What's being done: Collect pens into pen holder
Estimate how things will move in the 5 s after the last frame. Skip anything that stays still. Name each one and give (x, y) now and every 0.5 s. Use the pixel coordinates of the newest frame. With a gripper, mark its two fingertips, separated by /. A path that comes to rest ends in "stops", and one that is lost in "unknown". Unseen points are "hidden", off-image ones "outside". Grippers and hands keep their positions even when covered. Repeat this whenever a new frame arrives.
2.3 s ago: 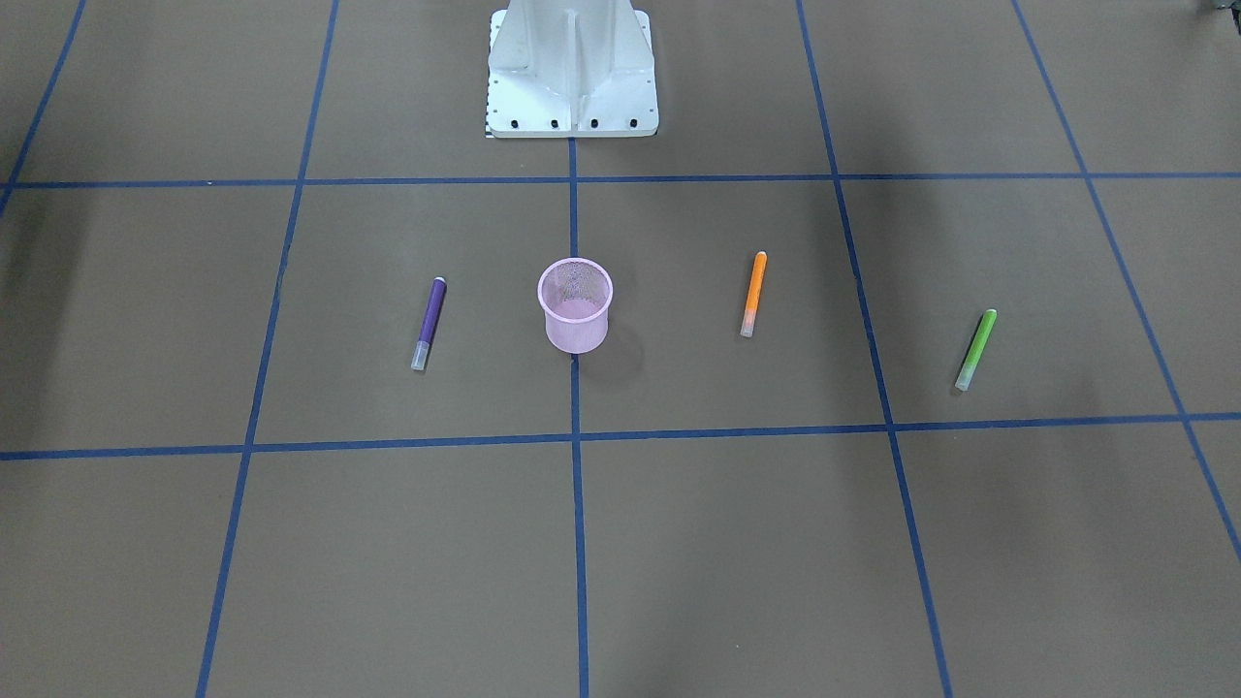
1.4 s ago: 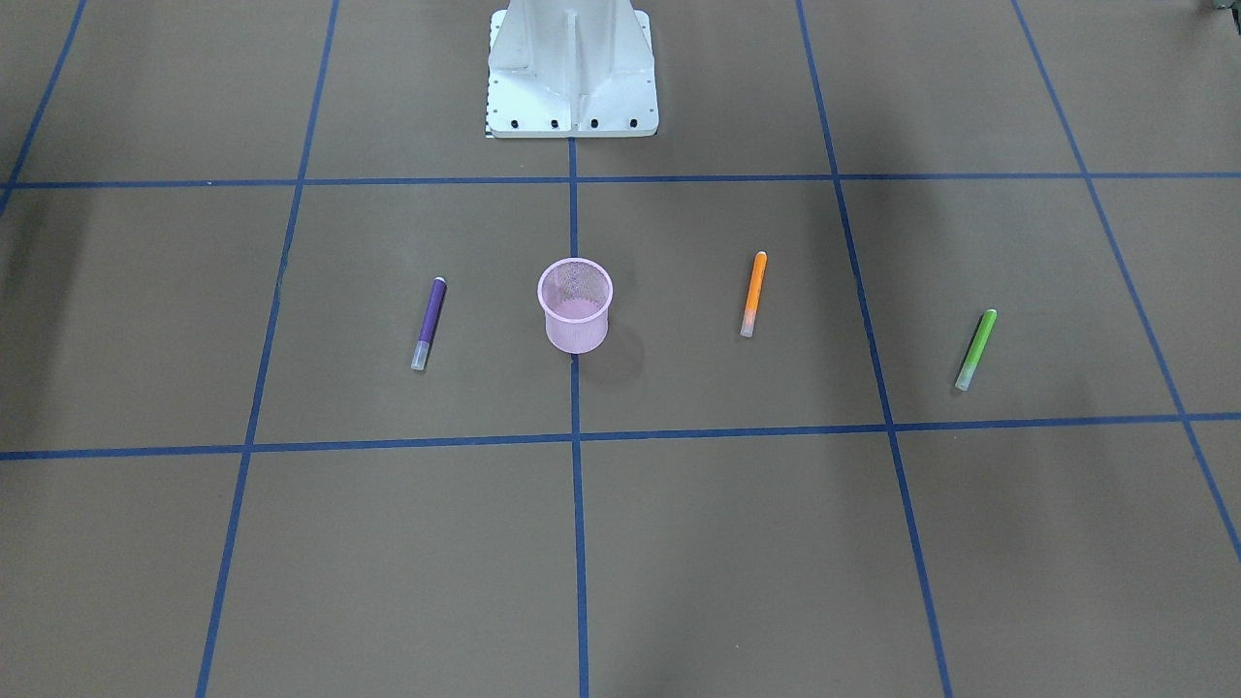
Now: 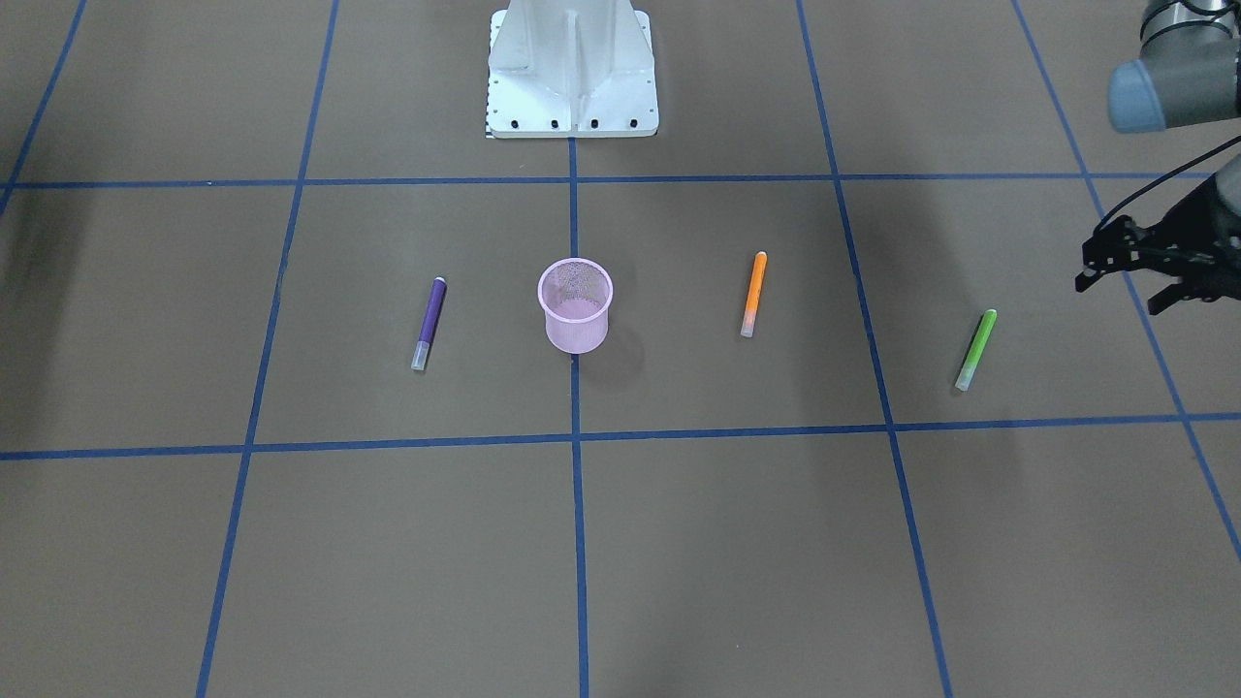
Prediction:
robot's left gripper: (1161, 302)/(1092, 282) (1072, 356)/(1014, 325) (1031, 363)/(979, 333) (1000, 357)/(952, 327) (995, 358)/(948, 330) (996, 362)/(951, 335) (991, 362)/(953, 339) (991, 361)/(955, 340) (989, 360)/(956, 341) (984, 358)/(962, 345) (970, 347)/(960, 341)

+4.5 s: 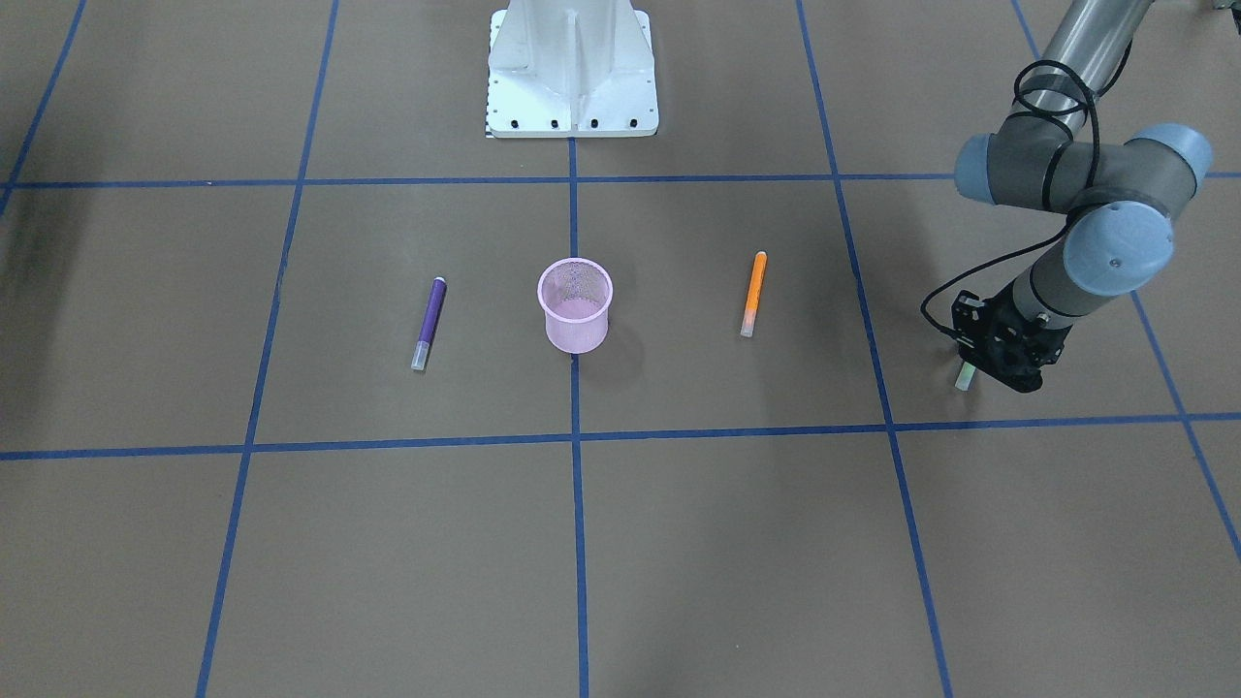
green pen: (975, 351) (968, 344) (873, 309) (768, 270) (676, 255) (589, 249) (572, 266) (572, 288) (572, 302) stops
robot's left gripper: (984, 357)/(962, 345) (970, 347)/(959, 341) (938, 333)/(927, 326) (821, 287)/(810, 278) (650, 245)/(640, 236) (593, 248)/(584, 240) (566, 272)/(557, 264) (560, 287)/(550, 280) (573, 297)/(537, 268) (618, 295)/(560, 255) (755, 314)/(684, 277)

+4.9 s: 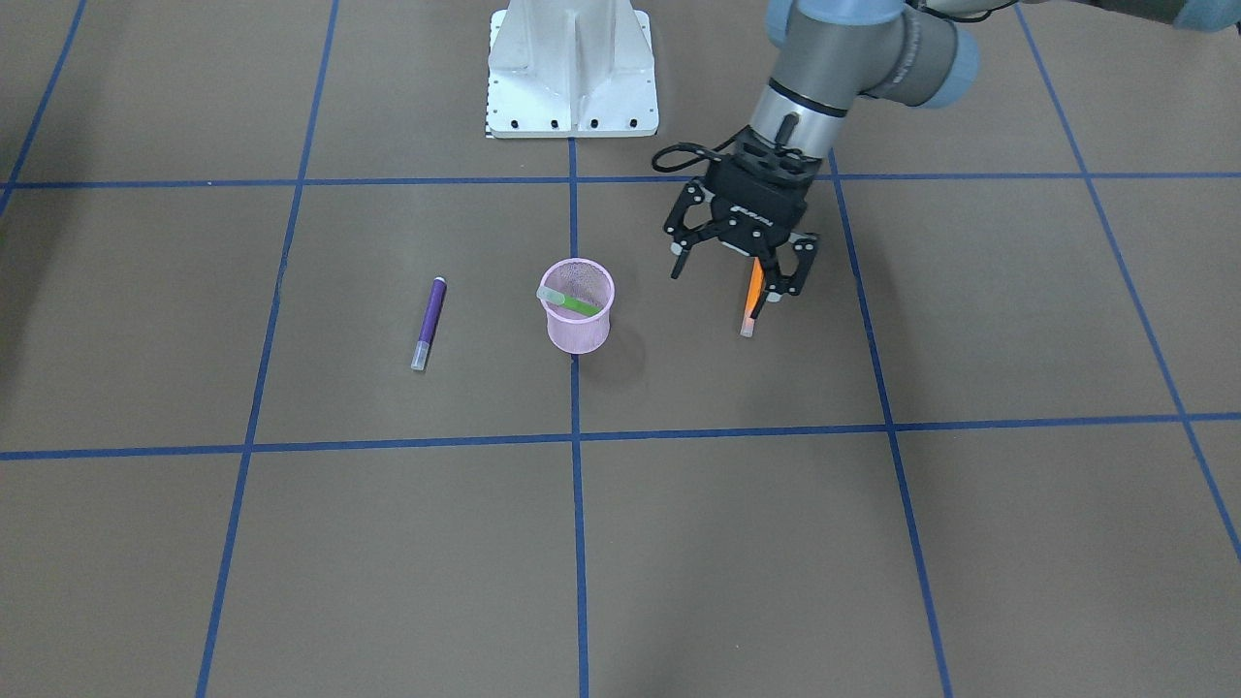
robot's left gripper: (729, 314)/(659, 277) (839, 301)/(766, 268) (857, 299)/(785, 270) (857, 298)/(785, 270) (856, 298)/(784, 270) (855, 297)/(783, 269) (855, 297)/(783, 269) (855, 294)/(782, 265) (857, 289)/(784, 260) (855, 286)/(783, 257) (867, 284)/(796, 254)

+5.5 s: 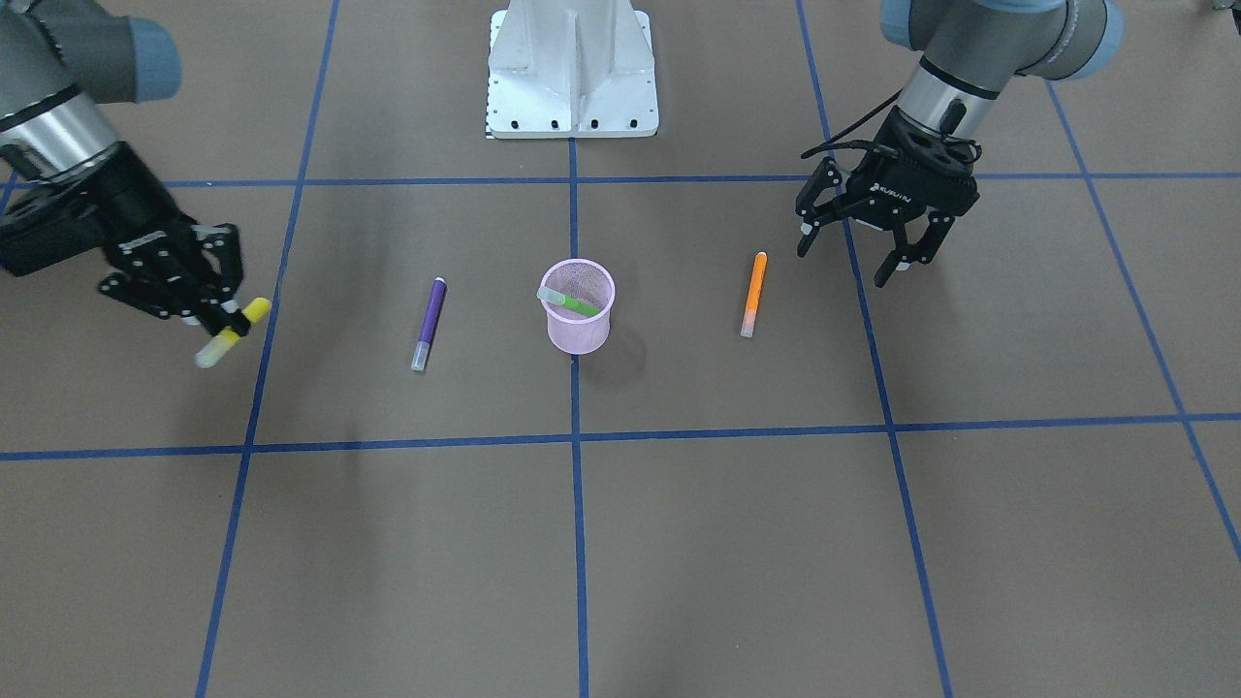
yellow pen: (233, 332) (421, 288) (513, 281) (548, 297) (577, 310) stops
robot's left gripper: (872, 284)/(801, 255) (872, 283)/(801, 256) (872, 284)/(802, 256) (873, 284)/(802, 257) (873, 285)/(802, 258) (868, 287)/(798, 262) (841, 306)/(769, 284) (803, 308)/(742, 281) (795, 307)/(741, 284) (781, 314)/(728, 293) (769, 308)/(725, 291)
robot's right gripper: (200, 336)/(184, 342) (473, 286)/(458, 292) (561, 260)/(547, 265) (579, 281)/(565, 286) (582, 287)/(562, 293) (606, 255)/(534, 281) (545, 273)/(474, 297) (432, 304)/(363, 322) (312, 308)/(244, 323) (278, 303)/(210, 318) (278, 304)/(210, 319)

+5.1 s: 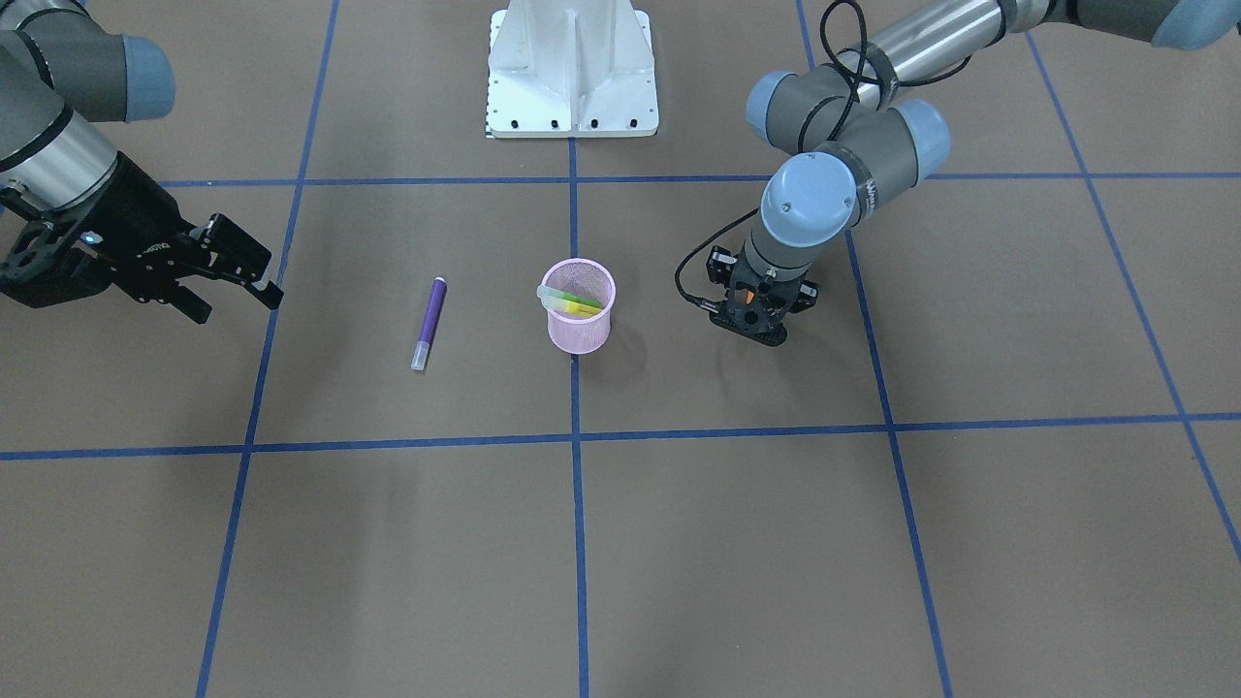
orange pen: (754, 293) (754, 293) (754, 293) (719, 288) (653, 279) (587, 270) (556, 266) (554, 269) (551, 281) (560, 293) (571, 305)
robot's left gripper: (767, 308)/(727, 291) (766, 308)/(734, 295) (757, 306)/(745, 301) (746, 304)/(735, 299) (687, 297)/(674, 291) (586, 270)/(573, 263) (558, 274)/(546, 267) (551, 278)/(539, 271) (550, 290)/(539, 283) (564, 298)/(541, 284) (618, 312)/(554, 277)

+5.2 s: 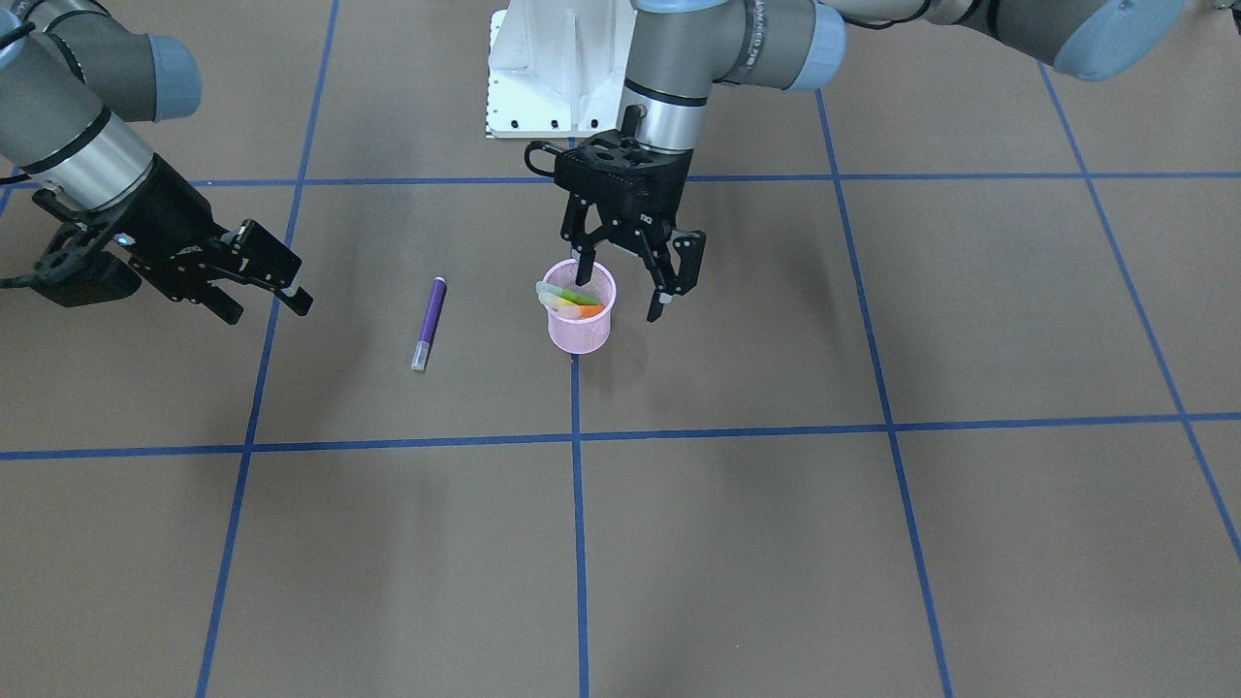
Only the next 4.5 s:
robot's left gripper: (667, 320)/(601, 287) (791, 315)/(712, 282) (892, 291)/(803, 261) (936, 285)/(845, 258) stops
robot's right gripper: (314, 310)/(249, 320) (418, 300)/(351, 300) (440, 313)/(374, 307) (442, 328)/(383, 317) (442, 331)/(387, 323) (447, 326)/(398, 322) (450, 327)/(406, 323) (450, 328)/(409, 325) stops

